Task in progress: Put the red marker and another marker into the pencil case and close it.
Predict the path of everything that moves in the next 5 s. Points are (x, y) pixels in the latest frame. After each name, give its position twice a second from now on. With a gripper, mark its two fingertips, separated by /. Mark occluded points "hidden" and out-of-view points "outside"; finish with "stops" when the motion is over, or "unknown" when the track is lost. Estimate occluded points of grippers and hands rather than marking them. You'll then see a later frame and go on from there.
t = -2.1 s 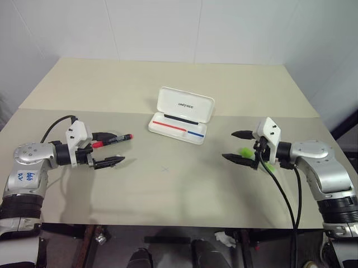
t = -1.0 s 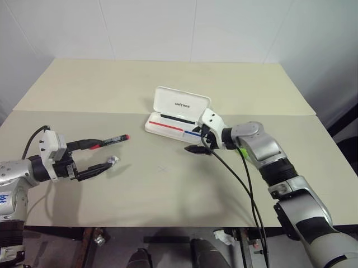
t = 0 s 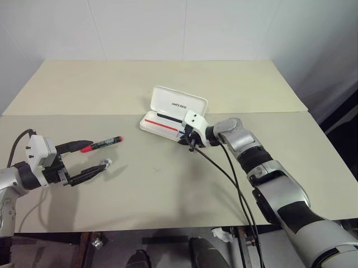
white pencil case: (174, 115) (176, 118) (170, 145) (170, 153) (168, 150) (169, 153) (170, 155) (170, 155) (172, 155) stops
left gripper: (93, 142)/(106, 166) (96, 144)/(107, 168) (95, 145)/(106, 169) (92, 147)/(104, 171) (93, 146)/(105, 171) (95, 147)/(107, 171) (96, 148)/(109, 172) (94, 146)/(107, 169) (77, 131)/(95, 150) (87, 130)/(101, 145) (94, 137)/(106, 150)
right gripper: (180, 137)/(178, 142) (189, 146)/(187, 151) (189, 171)/(188, 176) (185, 174)/(186, 185) (184, 167)/(186, 196) (189, 175)/(194, 204) (190, 176)/(198, 205) (189, 165)/(196, 194) (193, 140)/(194, 167) (215, 145)/(213, 171) (217, 147)/(215, 172)

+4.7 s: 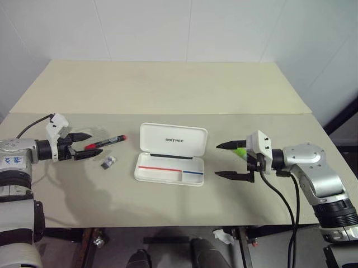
red and black marker: (105, 142) (110, 141) (111, 136) (116, 132) (126, 122) (152, 115) (170, 133) (184, 157) (183, 162) (178, 164) (177, 164)
green highlighter: (251, 159) (255, 161) stops
small purple and white eraser: (108, 163) (113, 161) stops
left gripper: (92, 136)/(103, 150) (95, 138)/(108, 150) (99, 139)/(107, 146) (105, 138)/(109, 142) (112, 127)/(115, 133) (136, 117)/(138, 124) (154, 131)/(155, 139) (170, 151)/(170, 158) (170, 154)/(170, 164) (167, 153)/(166, 164) (176, 145)/(173, 168)
right gripper: (216, 147)/(214, 173) (218, 146)/(215, 172) (220, 146)/(216, 172) (223, 147)/(219, 173) (229, 148)/(226, 174) (235, 155)/(233, 181) (241, 155)/(237, 180) (247, 153)/(240, 178) (248, 151)/(240, 175) (247, 149)/(240, 173) (248, 149)/(239, 171)

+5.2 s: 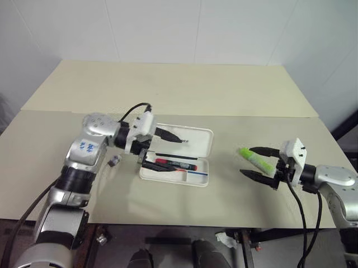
white pencil case: (176, 154) (176, 154) (175, 154) (173, 154) (169, 156) stops
green highlighter: (257, 161) (256, 161) (252, 158) (253, 155) (223, 131) (184, 160) (169, 167) (161, 170) (158, 171) (159, 175) (160, 176)
small purple and white eraser: (115, 160) (115, 160) (115, 161) (112, 161) (106, 166) stops
left gripper: (182, 142)/(177, 169) (150, 143)/(148, 172) (137, 136)/(138, 165) (133, 136)/(134, 164) (130, 142)/(131, 171) (121, 147)/(124, 175) (118, 148)/(121, 176) (117, 147)/(120, 175) (116, 147)/(120, 175) (116, 147)/(120, 175) (114, 144)/(119, 171)
right gripper: (249, 149)/(239, 170) (252, 147)/(239, 162) (246, 150)/(237, 159) (245, 147)/(238, 154) (211, 122)/(205, 132) (170, 153)/(169, 165) (155, 161)/(155, 172) (149, 164)/(147, 174) (145, 165)/(144, 175) (146, 165)/(144, 178) (143, 155)/(139, 183)

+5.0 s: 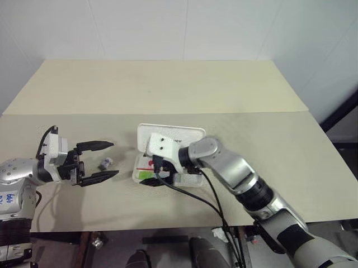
white pencil case: (169, 155) (170, 155) (169, 156) (170, 155) (174, 155) (177, 155) stops
red and black marker: (169, 166) (170, 166) (169, 166) (170, 166) (175, 165) (177, 165) stops
green highlighter: (160, 176) (160, 177) (159, 177) (160, 177) (164, 177) (166, 176) stops
small purple and white eraser: (105, 165) (106, 164) (106, 165) (106, 164) (115, 151) (141, 141) (182, 150) (197, 165) (201, 170) (201, 173) (199, 176)
left gripper: (114, 144)/(119, 171) (106, 142)/(116, 164) (99, 145)/(112, 161) (104, 156)/(112, 165) (116, 149)/(120, 153) (142, 138)/(145, 145) (183, 147)/(184, 154) (198, 162)/(199, 170) (202, 167)/(204, 174) (205, 166)/(206, 180) (200, 157)/(201, 180)
right gripper: (143, 155)/(139, 183) (165, 144)/(162, 172) (190, 137)/(186, 165) (194, 137)/(190, 164) (208, 145)/(206, 171) (223, 149)/(221, 175) (236, 151)/(232, 177) (240, 155)/(234, 180) stops

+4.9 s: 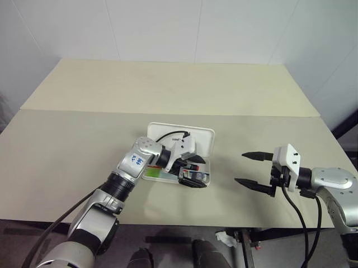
white pencil case: (178, 155) (178, 155) (178, 155) (178, 155) (178, 156) (178, 162) (177, 169) stops
left gripper: (206, 163)/(207, 186) (175, 132)/(179, 156) (147, 114)/(153, 135) (149, 118)/(153, 132) (151, 122)/(153, 129) (157, 136)/(157, 140) (162, 148)/(162, 150) (167, 153)/(167, 156) (162, 144)/(163, 150) (157, 134)/(158, 144) (144, 130)/(148, 149)
right gripper: (242, 155)/(234, 179) (241, 150)/(234, 174) (240, 147)/(232, 171) (241, 148)/(233, 172) (243, 149)/(235, 173) (244, 149)/(237, 174) (247, 141)/(241, 165) (255, 131)/(250, 155) (250, 130)/(245, 154) (246, 130)/(241, 153) (242, 131)/(237, 153)

